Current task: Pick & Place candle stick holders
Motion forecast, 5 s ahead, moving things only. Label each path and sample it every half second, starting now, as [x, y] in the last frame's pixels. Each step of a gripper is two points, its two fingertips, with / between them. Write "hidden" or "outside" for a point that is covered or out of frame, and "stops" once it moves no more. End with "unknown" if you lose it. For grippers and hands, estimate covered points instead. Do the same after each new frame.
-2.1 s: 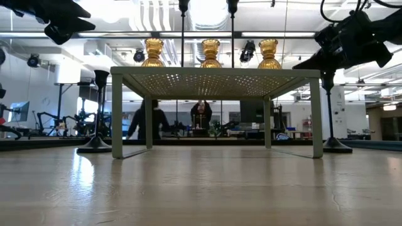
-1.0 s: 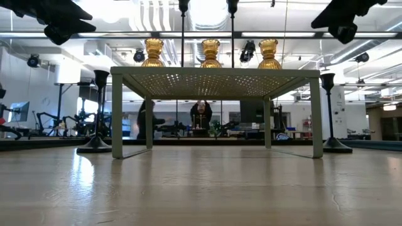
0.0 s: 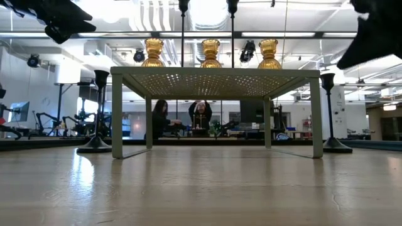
black candlestick holder: [332, 114] [332, 114] [332, 114] [332, 114] [332, 114] [329, 99] [321, 62] [314, 25] [310, 3] hidden hidden
robot's right gripper: [338, 67]/[338, 68] [345, 98]/[345, 98] [333, 104]/[339, 103] [322, 110]/[334, 110] [317, 110]/[332, 109] [323, 109]/[324, 108] [322, 65]/[322, 65] [308, 9]/[308, 9] outside outside outside

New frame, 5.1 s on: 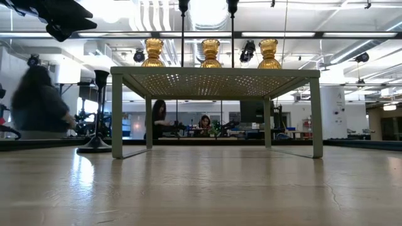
black candlestick holder: hidden [258, 3] [255, 8] [251, 18] [248, 28] [245, 32] stops
robot's right gripper: outside outside outside outside [241, 15]/[241, 16] [240, 25]/[240, 25] [235, 27]/[235, 27] [234, 30]/[234, 30] [236, 30]/[236, 30] [239, 26]/[239, 26] [239, 27]/[239, 27]

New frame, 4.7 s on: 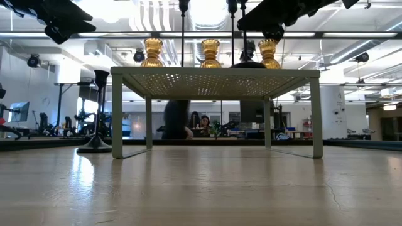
robot's left gripper: [95, 34]/[94, 26] [95, 34]/[94, 26] [95, 34]/[93, 25] [94, 31]/[91, 21] [94, 31]/[91, 21] [95, 32]/[92, 22] [95, 32]/[92, 22] [91, 38]/[88, 29] [87, 60]/[85, 53] [85, 76]/[87, 68] [82, 87]/[83, 81]
robot's right gripper: [240, 28]/[240, 28] [239, 27]/[239, 28] [240, 26]/[239, 30] [262, 13]/[257, 27] outside/[279, 14] [289, 50]/[289, 51] [284, 69]/[284, 69] [277, 62]/[277, 62] [301, 64]/[301, 64] [320, 55]/[320, 55] [323, 63]/[323, 63]

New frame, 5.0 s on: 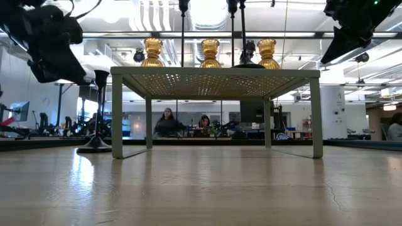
black candlestick holder: [98, 113] [98, 113] [98, 113] [98, 113] [96, 112] [101, 84] [109, 20] [129, 8] [153, 10] [176, 11] [182, 27]
robot's left gripper: [82, 87]/[83, 81] [88, 90]/[91, 88] [95, 89]/[99, 90] [97, 98]/[102, 99] [100, 95]/[103, 96] [107, 73]/[108, 73] outside outside outside outside [187, 7]/[187, 7]

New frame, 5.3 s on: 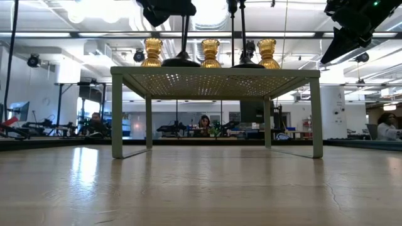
robot's left gripper: [190, 12]/[190, 11] [187, 21]/[187, 19] [183, 25]/[183, 22] [170, 20]/[169, 12] outside [127, 11]/[125, 7] [123, 32]/[123, 32] [122, 66]/[122, 66] [120, 75]/[120, 75] [120, 75]/[120, 75] [106, 104]/[106, 103]
robot's right gripper: [322, 63]/[322, 63] [322, 63]/[322, 63] [322, 63]/[322, 63] [322, 63]/[322, 63] [320, 62]/[320, 62] [309, 43]/[309, 43] [324, 22]/[324, 22] [314, 54]/[314, 54] [315, 74]/[315, 74] [315, 74]/[315, 75] [310, 60]/[310, 60]

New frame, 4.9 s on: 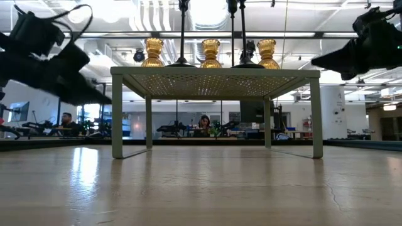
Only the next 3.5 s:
robot's left gripper: [110, 98]/[110, 98] [107, 83]/[107, 83] [105, 68]/[104, 68] stops

